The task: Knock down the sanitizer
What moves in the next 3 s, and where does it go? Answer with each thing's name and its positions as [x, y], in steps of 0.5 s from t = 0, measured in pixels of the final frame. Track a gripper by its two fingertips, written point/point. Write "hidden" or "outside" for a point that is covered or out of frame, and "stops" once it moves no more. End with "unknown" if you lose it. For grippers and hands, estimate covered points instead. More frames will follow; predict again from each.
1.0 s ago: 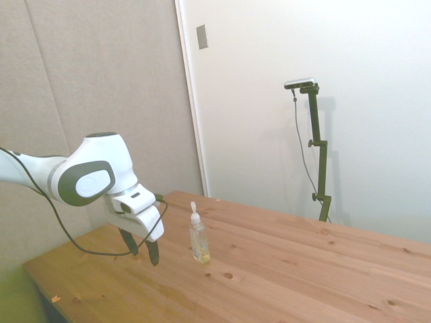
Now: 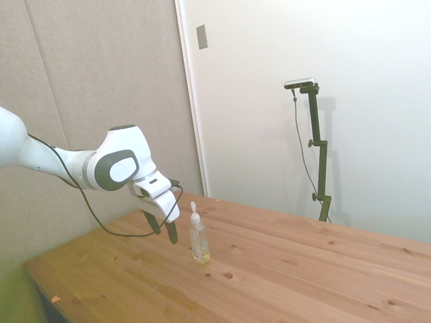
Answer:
clear sanitizer pump bottle: [199, 239] [199, 239] [199, 239] [202, 238] [210, 237] [228, 239] [228, 239]
gripper: [175, 239]/[160, 230] [180, 239]/[166, 230] [180, 239]/[173, 235] [183, 240]/[181, 238] [203, 223]/[203, 223] [226, 214]/[226, 214] [227, 216]/[227, 216]

